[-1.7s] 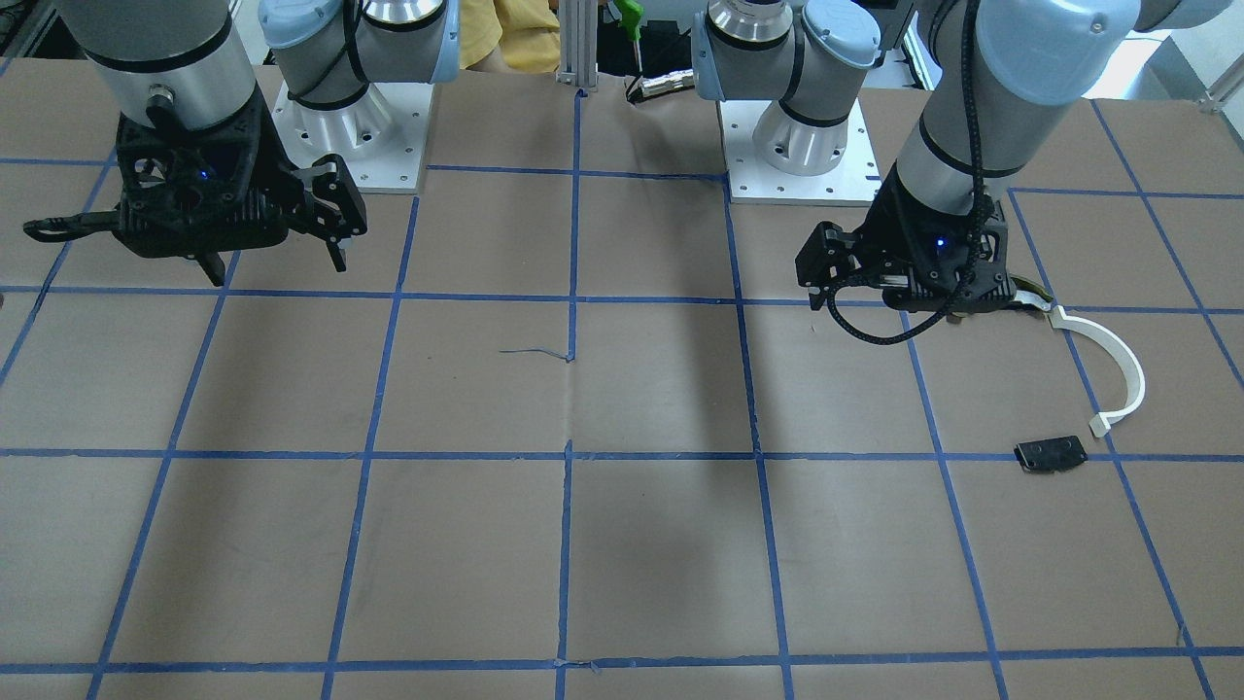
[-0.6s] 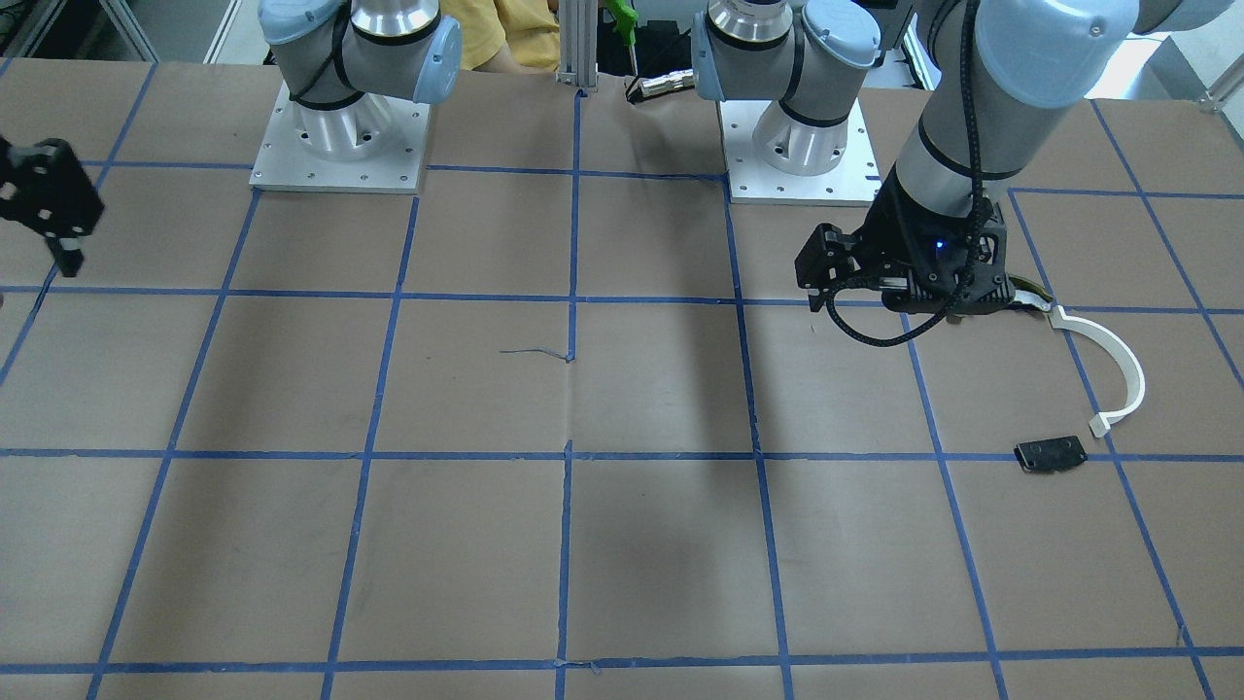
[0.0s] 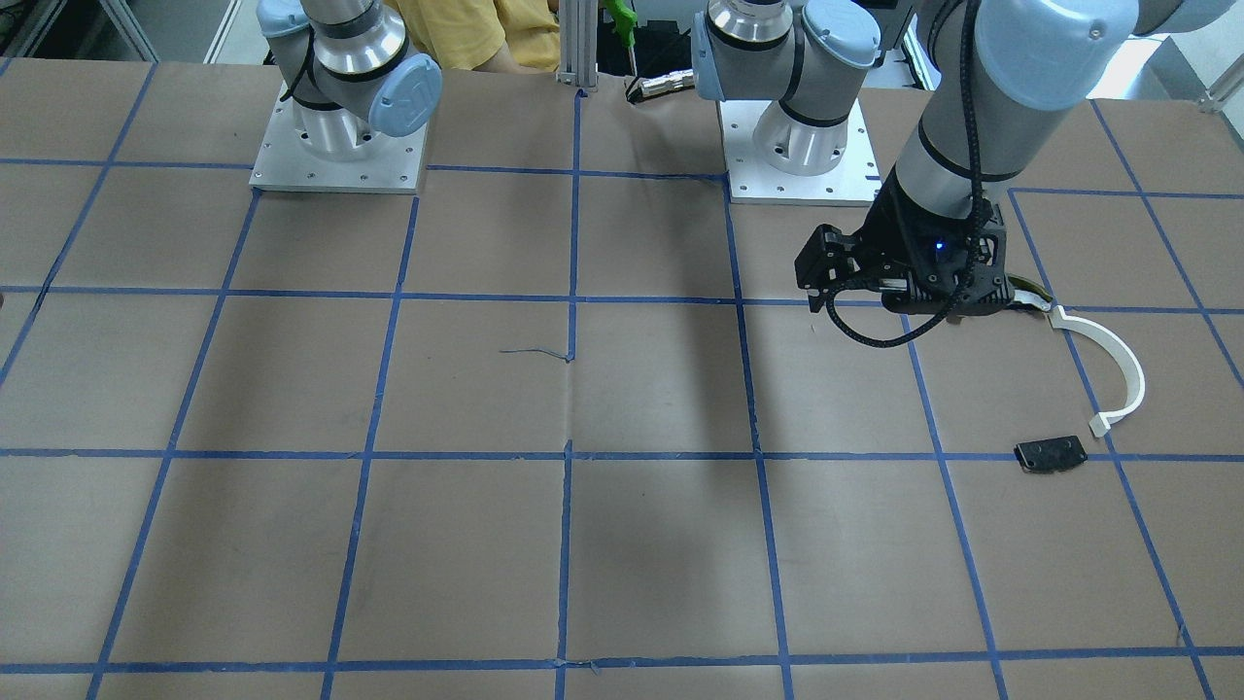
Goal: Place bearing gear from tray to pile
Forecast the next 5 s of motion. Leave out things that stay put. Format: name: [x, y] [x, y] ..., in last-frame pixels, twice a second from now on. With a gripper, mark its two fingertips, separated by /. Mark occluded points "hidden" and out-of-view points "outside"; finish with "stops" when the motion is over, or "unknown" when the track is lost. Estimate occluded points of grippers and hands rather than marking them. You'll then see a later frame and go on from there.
robot's right gripper: outside outside outside outside outside outside outside outside [279, 400]/[259, 400] [527, 374]/[509, 373] [593, 375]/[577, 375]

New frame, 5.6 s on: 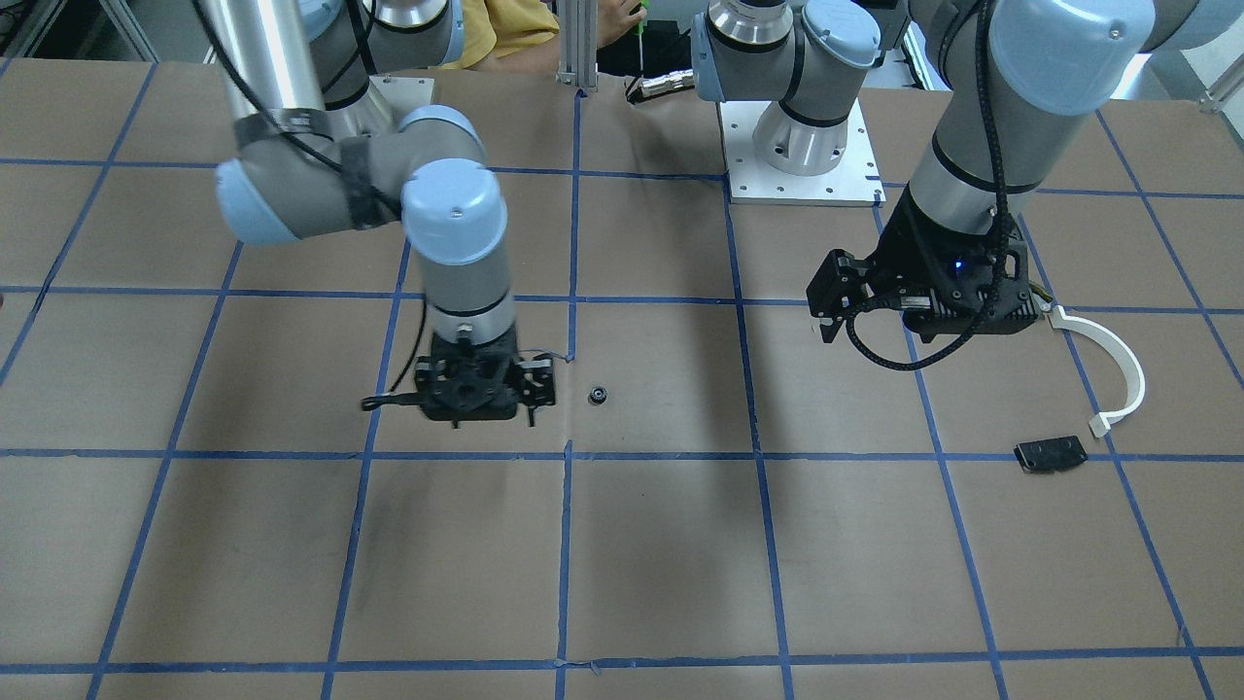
robot's left gripper: [915, 338]/[827, 338] [840, 343]/[758, 341] [708, 373]/[633, 363] [638, 400]/[570, 386] [627, 397]/[564, 383] [625, 397]/[570, 385] [613, 396]/[583, 389] [607, 395]/[591, 391] [677, 416]/[659, 414] [887, 453]/[867, 453] [1037, 428]/[1019, 427]
robot's right gripper: [504, 422]/[435, 424] [177, 426]/[82, 442] outside outside outside outside outside outside outside outside [107, 400]/[89, 415]

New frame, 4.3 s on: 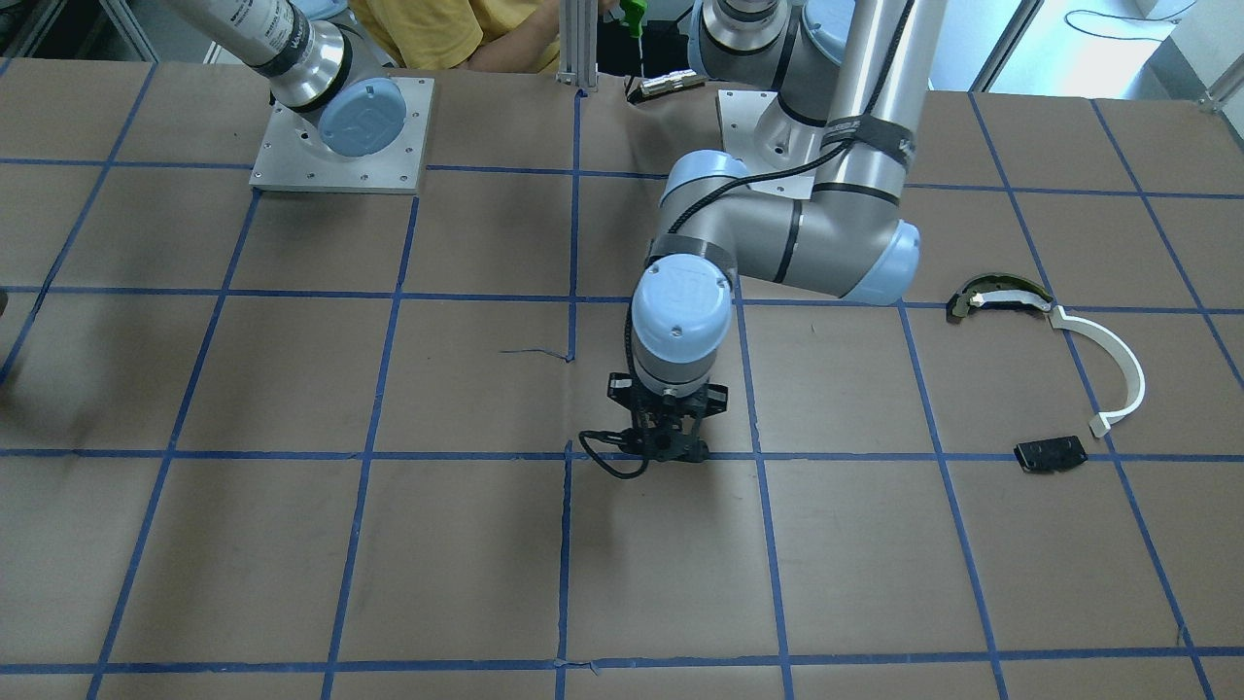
robot's left gripper: [772, 440]/[753, 439] [989, 445]/[970, 444] [1065, 407]/[1047, 406] [1085, 384]/[1070, 383] [1059, 379]/[1045, 377] [1055, 381]/[1039, 379] [1086, 376]/[1030, 375] [1077, 396]/[1009, 401] [901, 415]/[829, 426] [740, 421]/[668, 426] [667, 414]/[598, 413]
robot's right gripper: outside [7, 378]/outside [241, 420]/[222, 434] [489, 402]/[471, 409] [597, 393]/[580, 395] [608, 399]/[567, 402] [470, 370]/[378, 378] [357, 257]/[249, 263] [293, 265]/[186, 267] [315, 261]/[209, 261] [348, 257]/[243, 262]

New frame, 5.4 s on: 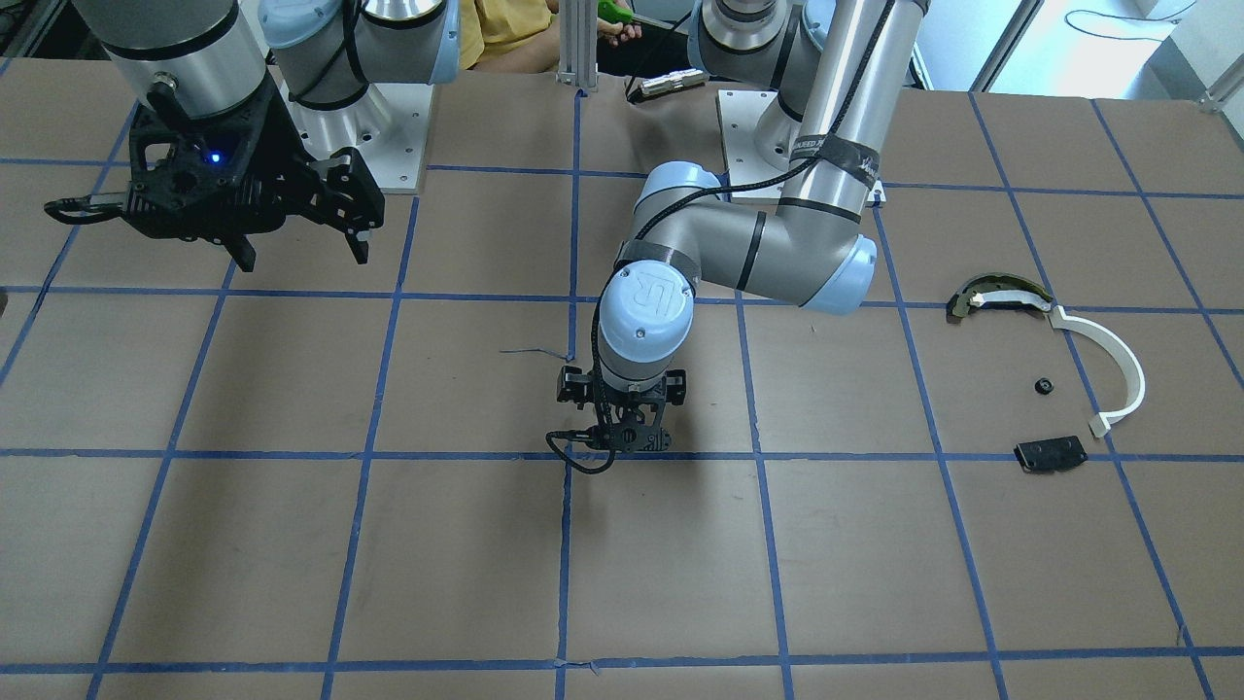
robot's left gripper: [651, 404]/[584, 402] [641, 401]/[580, 401] [634, 403]/[586, 403] [629, 403]/[591, 403] [620, 412]/[602, 412] [710, 442]/[691, 444] [932, 440]/[914, 443] [1048, 400]/[1031, 401] [1039, 385]/[1024, 386] stops
robot's right gripper: [360, 256]/[256, 263] [341, 255]/[235, 259] [330, 255]/[223, 258] [331, 250]/[224, 253] [335, 251]/[229, 253] [323, 256]/[214, 258] stops

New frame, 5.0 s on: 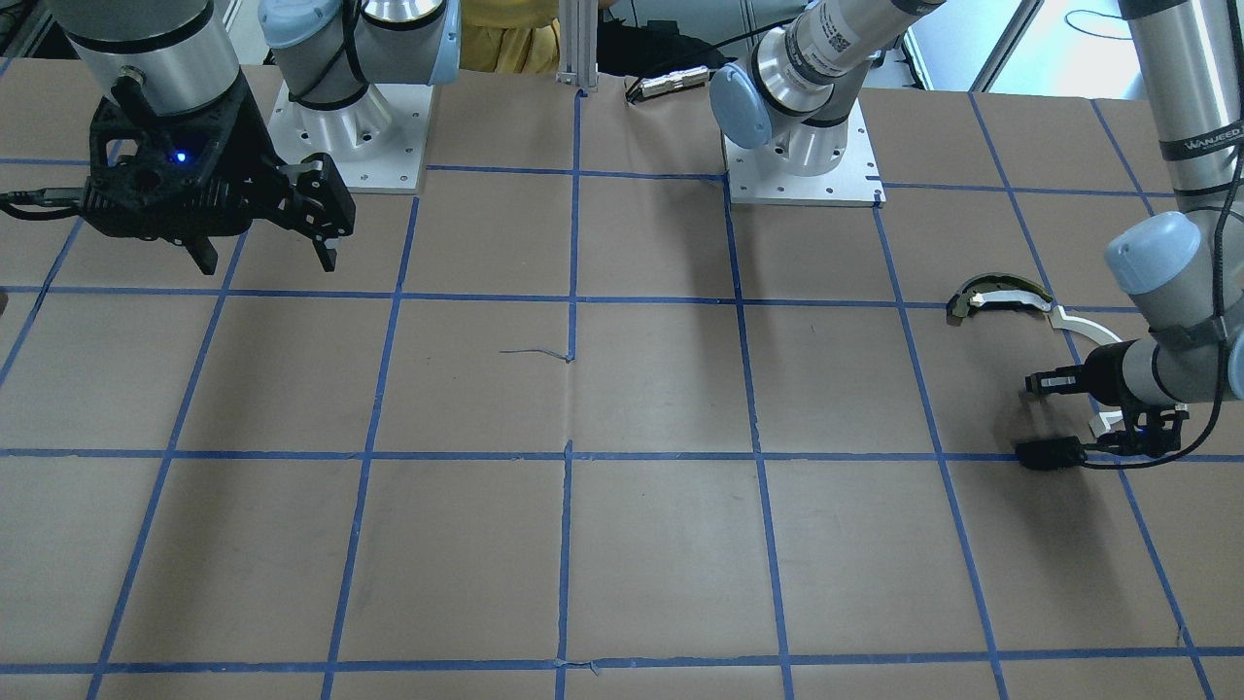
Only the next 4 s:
robot's left gripper: [1042, 382]/[1027, 383] [1043, 380]/[1026, 382] [1065, 377]/[1017, 382] [1078, 417]/[1012, 422] [1058, 415]/[971, 414] [984, 313]/[886, 309] [903, 278]/[812, 265] [920, 264]/[830, 255] [934, 256]/[844, 256]

